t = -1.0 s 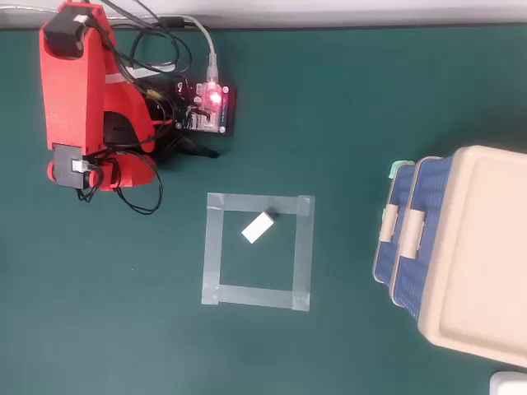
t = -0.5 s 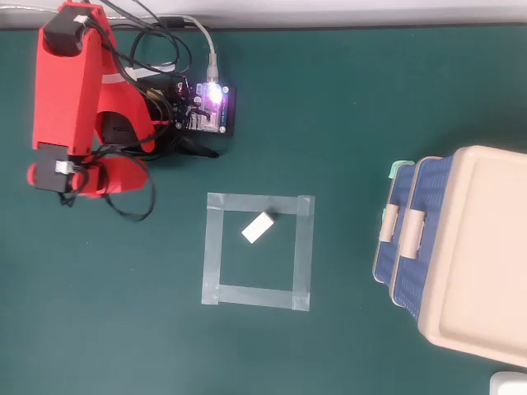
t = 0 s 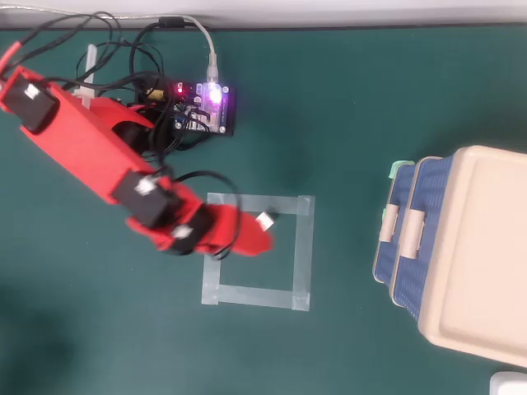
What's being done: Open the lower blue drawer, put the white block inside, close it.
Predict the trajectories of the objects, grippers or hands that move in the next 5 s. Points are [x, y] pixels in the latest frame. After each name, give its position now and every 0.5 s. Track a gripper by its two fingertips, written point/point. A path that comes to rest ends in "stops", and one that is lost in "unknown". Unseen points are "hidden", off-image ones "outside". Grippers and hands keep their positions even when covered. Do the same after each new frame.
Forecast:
white block: [258, 227] [258, 227] [258, 227] [258, 227] [258, 227] [258, 227] hidden hidden [259, 230] [275, 240] [365, 237]
blue drawer with beige handle: [417, 230] [417, 230] [417, 230] [410, 229] [394, 225] [385, 223] stops
gripper: [233, 246]/[257, 244] [343, 209]/[358, 221] [387, 231]/[394, 228] [398, 210]/[401, 210] [313, 190]/[313, 190] [292, 195]/[302, 195] [243, 216]/[262, 231] [256, 222]/[273, 236] [256, 223]/[262, 228] [333, 211]/[341, 213] [394, 221]/[402, 223]

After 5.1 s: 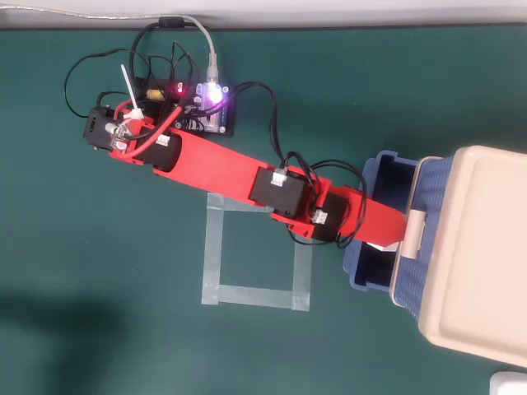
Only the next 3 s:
white block: [383, 236] [378, 253] [397, 255] hidden hidden hidden hidden
blue drawer with beige handle: [385, 223] [385, 223] [404, 229] [417, 231] stops
gripper: [389, 220]/[402, 223] [295, 201]/[322, 207] [339, 233]/[365, 231] [279, 253]/[308, 257] [136, 210]/[161, 211] [132, 170]/[156, 169] [131, 169]/[155, 169]

